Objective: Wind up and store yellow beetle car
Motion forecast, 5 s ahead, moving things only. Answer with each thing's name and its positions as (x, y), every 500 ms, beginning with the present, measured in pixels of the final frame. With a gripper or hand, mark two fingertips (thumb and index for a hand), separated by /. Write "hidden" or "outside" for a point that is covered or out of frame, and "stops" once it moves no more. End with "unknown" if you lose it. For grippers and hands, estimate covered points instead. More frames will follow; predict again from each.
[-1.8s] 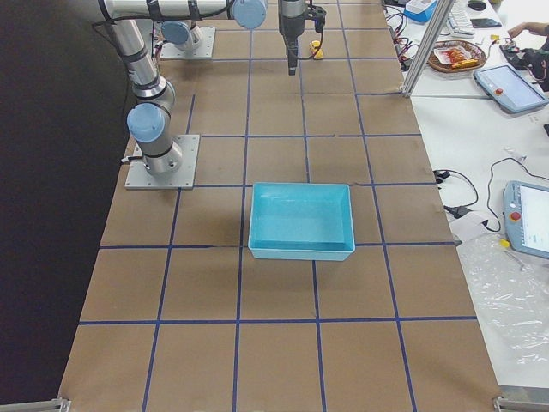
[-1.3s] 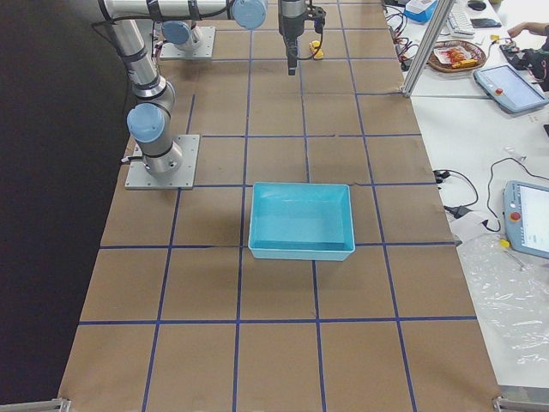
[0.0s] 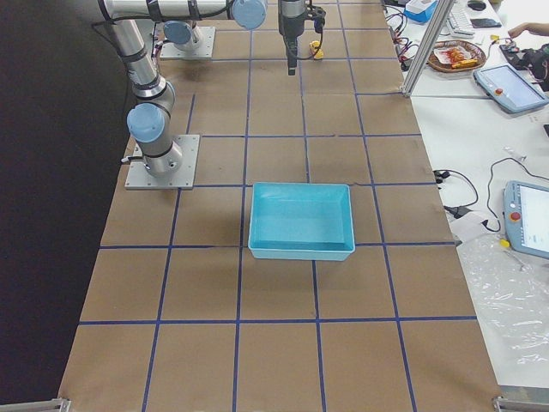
yellow beetle toy car: (317, 50) (317, 50) (317, 50) (316, 50) (316, 49) (316, 48) (315, 47) (311, 48) (307, 49) stops
robot's left gripper: outside/(295, 2) (325, 18)/(310, 21) (320, 40)/(304, 38) (325, 42)/(308, 41) (322, 46)/(305, 45) (319, 48)/(305, 47) (317, 46)/(308, 46) (311, 47)/(302, 46) (306, 49)/(298, 47) stops

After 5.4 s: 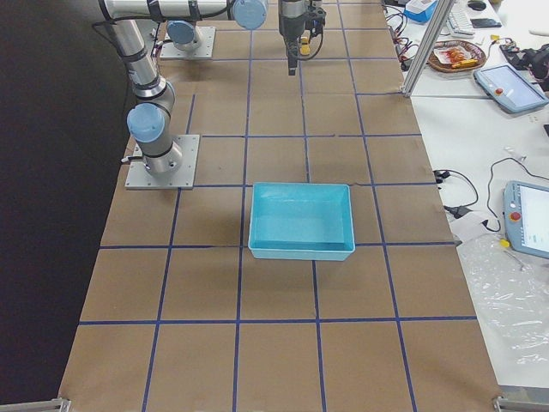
yellow beetle toy car: (305, 46) (305, 44) (305, 42) (303, 39) (302, 38) (301, 36) (301, 35) (301, 34) (302, 35) (302, 37) (303, 41)
human hand: (515, 38)/(510, 36) (522, 28)/(516, 28) (529, 18)/(523, 20) (521, 23)/(515, 26) (516, 26)/(510, 30) (516, 26)/(510, 30) (516, 26)/(510, 30) (516, 26)/(510, 30) (516, 27)/(509, 31) stops
robot's left gripper: (306, 45)/(297, 44) (306, 42)/(297, 41) (305, 40)/(297, 39) (304, 38)/(296, 37) (303, 36)/(295, 35) (302, 35)/(294, 34) (302, 33)/(294, 32) (301, 32)/(293, 30) (303, 28)/(293, 27) (309, 21)/(293, 20) (312, 10)/(296, 13)

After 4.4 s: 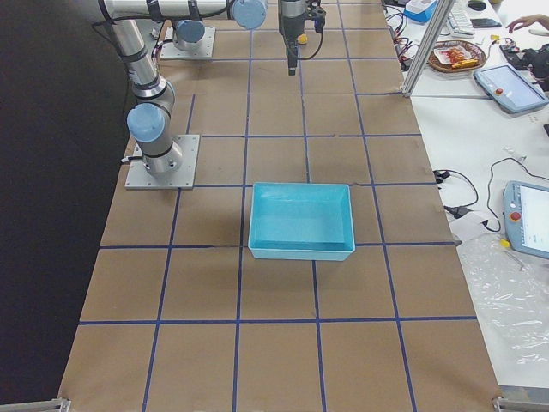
yellow beetle toy car: (302, 37) (303, 41) (304, 46) (306, 55) (308, 64) stops
human hand: (516, 28)/(509, 32) (515, 30)/(509, 33) (515, 32)/(509, 35) (514, 34)/(509, 35) (514, 37)/(509, 36) (515, 38)/(509, 37) stops
robot's left gripper: (308, 22)/(292, 21) (312, 11)/(296, 13) (314, 7)/(301, 13) (305, 6)/(297, 13) outside outside outside outside outside outside outside
robot's right gripper: (291, 59)/(291, 75) (291, 59)/(291, 75) (291, 59)/(291, 75) (291, 59)/(291, 75) (292, 59)/(293, 75) (292, 60)/(294, 76) (290, 57)/(294, 73) (299, 51)/(300, 67) (305, 57)/(299, 72) (304, 63)/(296, 77) (305, 64)/(287, 70)

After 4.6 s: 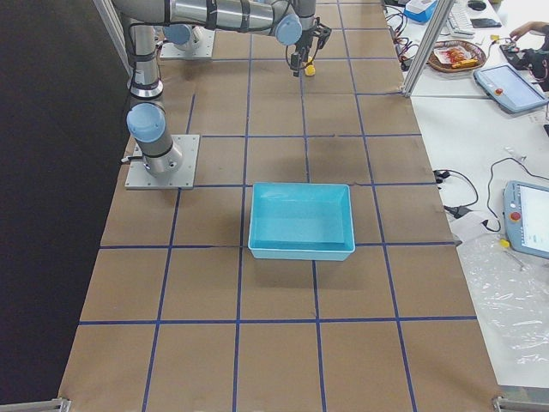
robot's right gripper: (304, 64)/(295, 77) (307, 63)/(287, 67) (310, 56)/(290, 54) (313, 60)/(295, 57) (315, 65)/(297, 62) (315, 68)/(297, 65) (314, 70)/(297, 67) (316, 70)/(298, 68) (313, 72)/(297, 70) (309, 72)/(300, 71) (312, 64)/(303, 64)

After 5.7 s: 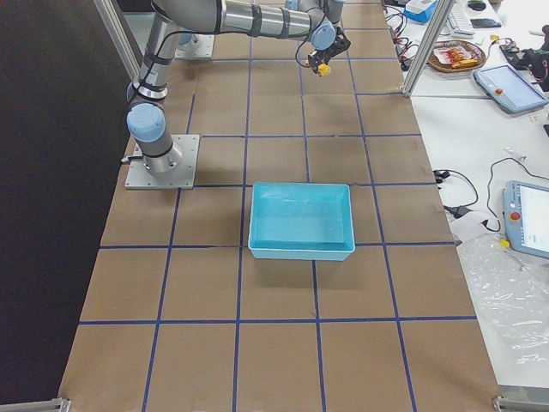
yellow beetle toy car: (319, 66) (319, 77) (305, 123) (299, 159) (295, 190) (292, 213) (292, 219) (292, 223) (293, 226) stops
robot's right gripper: (322, 68)/(313, 72) (321, 90)/(314, 96) (309, 125)/(305, 134) (297, 161)/(294, 171) (293, 192)/(290, 203) (295, 211)/(293, 222) (295, 216)/(293, 228) (295, 220)/(293, 231) (298, 220)/(296, 233) (301, 217)/(298, 233) (315, 201)/(311, 223)

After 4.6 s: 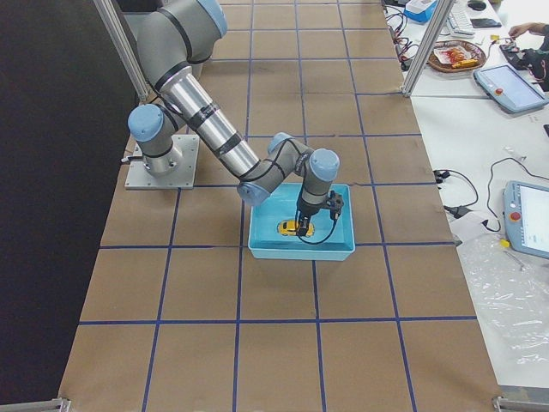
human hand: (515, 37)/(510, 36) (515, 38)/(510, 36) (515, 38)/(510, 37) (515, 38)/(510, 37) (515, 38)/(510, 36) (515, 38)/(510, 36) (515, 38)/(510, 36) (515, 38)/(510, 36) (514, 36)/(508, 33) (509, 29)/(501, 21) (504, 22)/(493, 9)
robot's right gripper: (304, 215)/(301, 232) (315, 196)/(310, 219) (317, 153)/(308, 174) (322, 104)/(311, 121) (312, 59)/(302, 74) (301, 45)/(293, 59) (304, 44)/(299, 58) (308, 56)/(309, 71) (307, 59)/(310, 74) (305, 54)/(306, 71) (304, 54)/(304, 71)

